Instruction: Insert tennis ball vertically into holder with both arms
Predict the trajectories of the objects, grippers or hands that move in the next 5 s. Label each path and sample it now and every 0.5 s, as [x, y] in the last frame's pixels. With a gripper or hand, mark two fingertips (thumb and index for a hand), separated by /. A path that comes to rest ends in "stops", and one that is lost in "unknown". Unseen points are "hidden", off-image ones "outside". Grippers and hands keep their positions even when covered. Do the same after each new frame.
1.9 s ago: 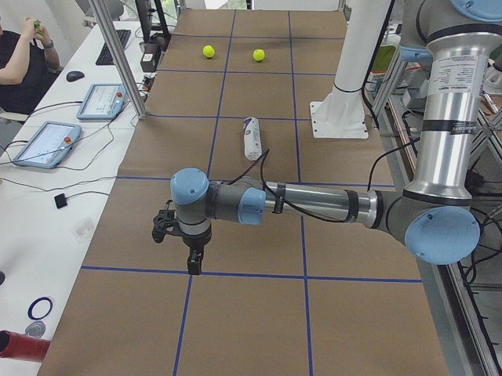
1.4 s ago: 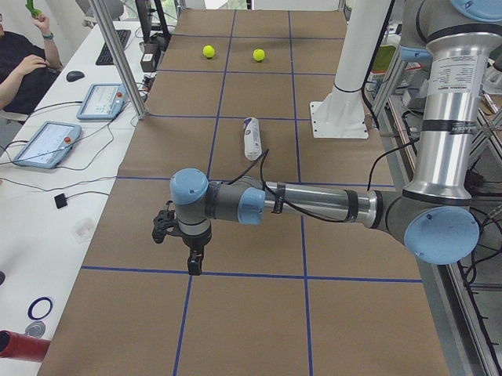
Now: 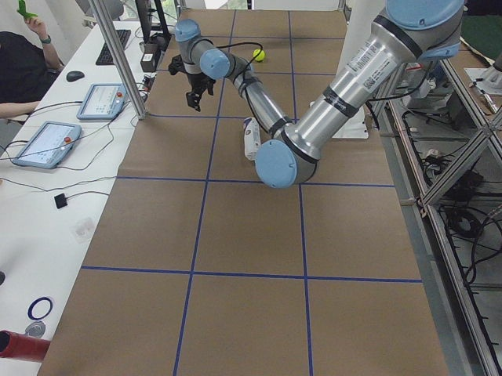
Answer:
white tennis ball can: [252, 139] [252, 139] [252, 139] [252, 139] [252, 139] [252, 139] [252, 139] [251, 139] [251, 140] [250, 135] [248, 124]
green-handled stick: [24, 10] [32, 27] [38, 38] [41, 41] [42, 43] [42, 43] [43, 43] [43, 41] stops
hand on the right: [26, 21]/[30, 18] [24, 31]/[31, 27] [22, 37]/[30, 34] [18, 35]/[25, 35] [15, 33]/[20, 36] [15, 33]/[20, 36] [15, 33]/[20, 35] [15, 31]/[15, 30] [15, 29]/[11, 25] stops
robot's left gripper: [201, 105]/[214, 91] [212, 92]/[230, 86] [225, 105]/[243, 104] [232, 115]/[250, 115] [241, 118]/[258, 118] [245, 120]/[263, 120] [246, 123]/[264, 122] [245, 124]/[263, 124] [245, 127]/[262, 127] [245, 128]/[262, 127] [245, 120]/[259, 120]

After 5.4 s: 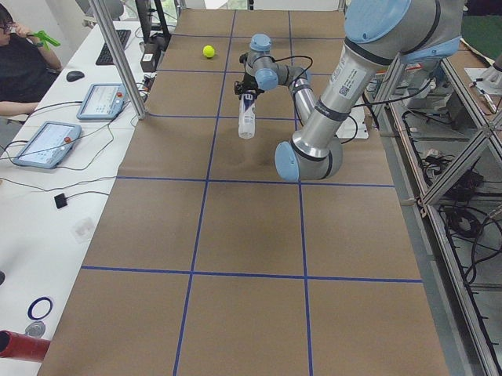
white tennis ball can: [247, 114] [237, 103] [227, 92] [222, 89] [223, 93] [224, 98] [225, 101] stops
robot's left gripper: [240, 99]/[254, 98] [229, 67]/[243, 62] [217, 65]/[230, 58] [206, 77]/[218, 69] [213, 87]/[224, 78] [216, 87]/[227, 78] [216, 88]/[227, 79] [216, 89]/[229, 79] [216, 87]/[230, 76] [211, 79]/[226, 69] [217, 93]/[230, 83]

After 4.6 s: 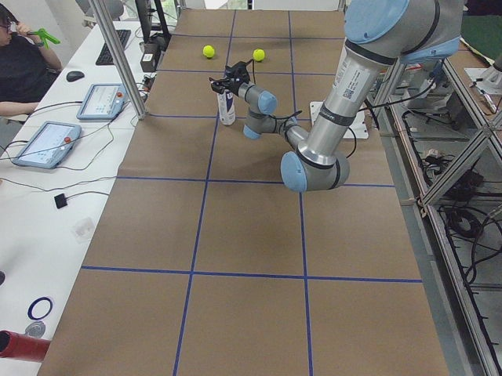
green-handled stick: [45, 36] [43, 41] [41, 46] [39, 51] [34, 59] [29, 68] [23, 70] stops
hand on the right: [16, 29]/[12, 23] [14, 30]/[9, 24] [12, 31]/[7, 26] [11, 34]/[4, 28] [9, 40]/[2, 36] [7, 45]/[0, 43] [16, 37]/[10, 32] [17, 32]/[14, 26] [15, 31]/[11, 26] [15, 30]/[9, 25] [14, 29]/[7, 25]
robot's left gripper: [211, 80]/[227, 70] [218, 96]/[231, 85] [231, 112]/[240, 101] [235, 117]/[243, 106] stops
robot's right gripper: [250, 9]/[250, 3] [250, 8]/[250, 2] [249, 8]/[250, 2] [248, 7]/[249, 1] [246, 14]/[247, 9] [246, 30]/[247, 25] [251, 44]/[251, 38] [255, 52]/[255, 44] [257, 55]/[256, 48] stops

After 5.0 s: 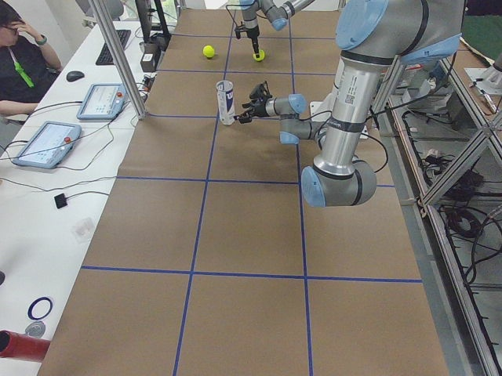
yellow tennis ball: [259, 55] [259, 55] [258, 55] [255, 54] [243, 49] [231, 45] [224, 45] [220, 46] stops
green-handled stick: [21, 70] [20, 70] [19, 70] [18, 70] [16, 70] [15, 70] [17, 71] [21, 67] [30, 54] [39, 40] [40, 33]
hand on the right: [14, 29]/[7, 25] [16, 25]/[10, 20] [18, 21]/[13, 15] [21, 20]/[16, 13] [27, 27]/[23, 21] [34, 34]/[30, 30] [22, 46]/[18, 44] [12, 52]/[10, 50] [16, 45]/[17, 42] [20, 37]/[24, 34] [18, 33]/[21, 28]
robot's left gripper: [234, 118]/[242, 107] [234, 118]/[242, 108] [234, 118]/[242, 107] [234, 118]/[242, 108] [235, 121]/[243, 110] [235, 120]/[243, 109] [234, 114]/[242, 104] [227, 113]/[235, 103] stops
robot's right gripper: [257, 58]/[256, 50] [258, 58]/[257, 51] [258, 58]/[257, 52] [255, 53]/[254, 48] [241, 44]/[241, 41] [227, 44]/[229, 42] [220, 46]/[223, 43] [216, 45]/[219, 43] stops

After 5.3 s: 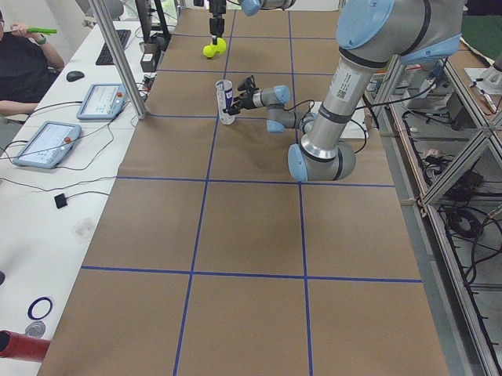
yellow tennis ball: [218, 46] [219, 48] [221, 50] [222, 53] [222, 56] [219, 62] [215, 68] [216, 79] [219, 92] [220, 97] [219, 98]
robot's left gripper: [224, 111]/[232, 101] [223, 111]/[230, 101] [222, 110]/[229, 101] [220, 109]/[227, 99] [219, 106]/[224, 98] [218, 104]/[223, 97] stops
robot's right gripper: [214, 46]/[218, 45] [216, 48]/[219, 47] [217, 51]/[221, 50] [218, 52]/[221, 51] [218, 56]/[222, 55] [214, 64]/[218, 63] [210, 70]/[214, 68] [210, 68]/[215, 65] [208, 65]/[213, 62] [195, 49]/[198, 44] [200, 40]/[198, 32]

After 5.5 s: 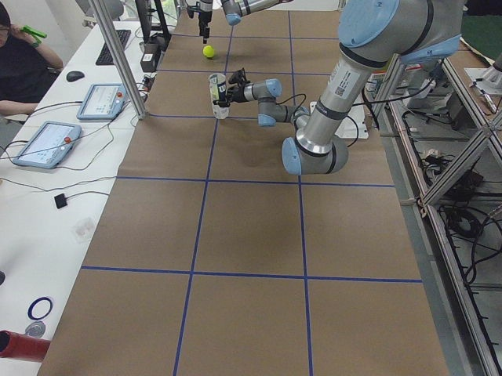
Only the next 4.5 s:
yellow tennis ball: [209, 52] [209, 52] [209, 52] [206, 49] [203, 49] [203, 51] [203, 54] [206, 59] [210, 65] [213, 70]
green-handled stick: [31, 33] [37, 30] [43, 27] [45, 33] [47, 39] [51, 40] [55, 42] [57, 44] stops
hand on the right: [13, 31]/[16, 27] [16, 29]/[19, 25] [18, 28]/[22, 23] [20, 27]/[25, 25] [24, 27]/[31, 26] [34, 29]/[38, 27] [43, 31]/[46, 27] [47, 33]/[49, 28] stops
robot's right gripper: [204, 44]/[201, 36] [208, 48]/[204, 41] [211, 54]/[207, 46] [209, 54]/[206, 48] [199, 47]/[197, 43] [192, 49]/[194, 47] [198, 55]/[201, 54] [204, 59]/[208, 59] [210, 70]/[214, 69] [211, 72]/[215, 71]

